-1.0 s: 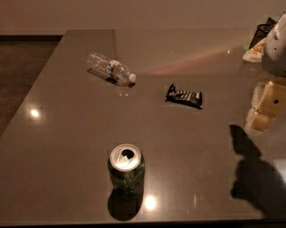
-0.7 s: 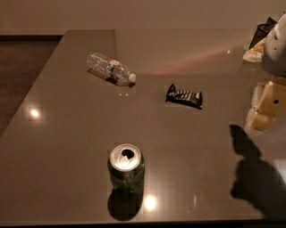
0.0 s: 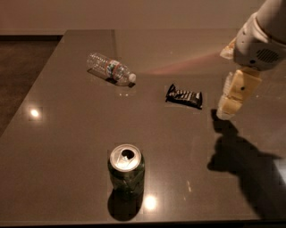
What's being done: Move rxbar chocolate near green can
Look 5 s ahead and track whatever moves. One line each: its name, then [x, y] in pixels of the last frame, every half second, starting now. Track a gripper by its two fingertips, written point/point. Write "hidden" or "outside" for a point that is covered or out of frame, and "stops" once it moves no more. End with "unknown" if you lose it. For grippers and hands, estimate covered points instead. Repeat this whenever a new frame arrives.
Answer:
black chocolate RXBAR: [184, 97] [184, 97] [184, 97] [184, 97] [184, 97] [184, 97] [184, 96] [186, 99] [189, 105] [191, 117] [186, 135]
robot gripper: [222, 117]/[222, 55] [210, 114]/[213, 59] [198, 111]/[204, 63] [189, 109]/[196, 68] [187, 110]/[192, 73] [185, 109]/[188, 80] [185, 103]/[185, 90] [188, 104]/[186, 91] [190, 111]/[187, 97] [193, 124]/[187, 108] [189, 143]/[180, 125]

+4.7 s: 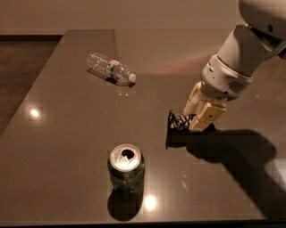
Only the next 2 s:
black chocolate RXBAR: [190, 123] [184, 142] [179, 151] [175, 156] [171, 160]
robot gripper: [193, 130]/[186, 113] [187, 149]/[178, 131] [183, 159]/[172, 139] [180, 163]/[168, 143] [176, 167]/[164, 146]

